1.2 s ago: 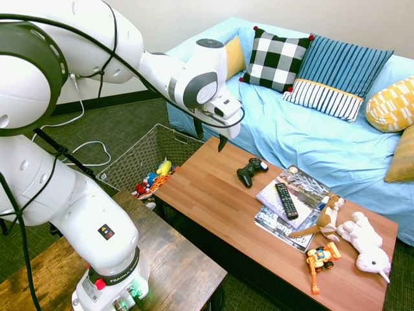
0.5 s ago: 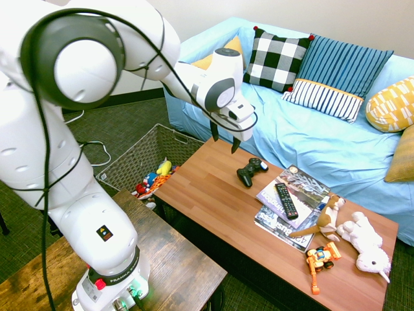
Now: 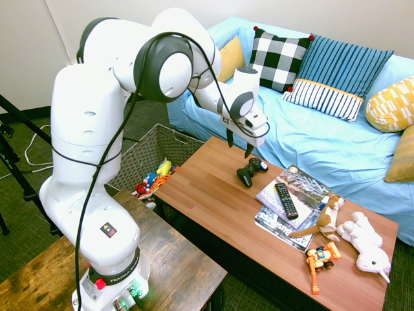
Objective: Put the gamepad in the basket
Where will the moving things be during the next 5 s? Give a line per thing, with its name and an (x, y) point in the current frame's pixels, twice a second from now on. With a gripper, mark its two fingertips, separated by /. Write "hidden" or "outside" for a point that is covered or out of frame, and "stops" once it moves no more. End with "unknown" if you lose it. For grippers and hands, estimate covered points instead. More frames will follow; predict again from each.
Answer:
black gamepad: (252, 170) (252, 170) (252, 170) (252, 170) (250, 163) (248, 151) (207, 130) (180, 138) (167, 151) (168, 153) hidden
robot gripper: (230, 147)/(246, 158) (238, 158)/(253, 168) (242, 164)/(257, 175) (244, 168)/(255, 177) (244, 161)/(254, 169) (243, 149)/(252, 157) (201, 129)/(211, 136) (174, 138)/(184, 143) (162, 152)/(171, 156) stops

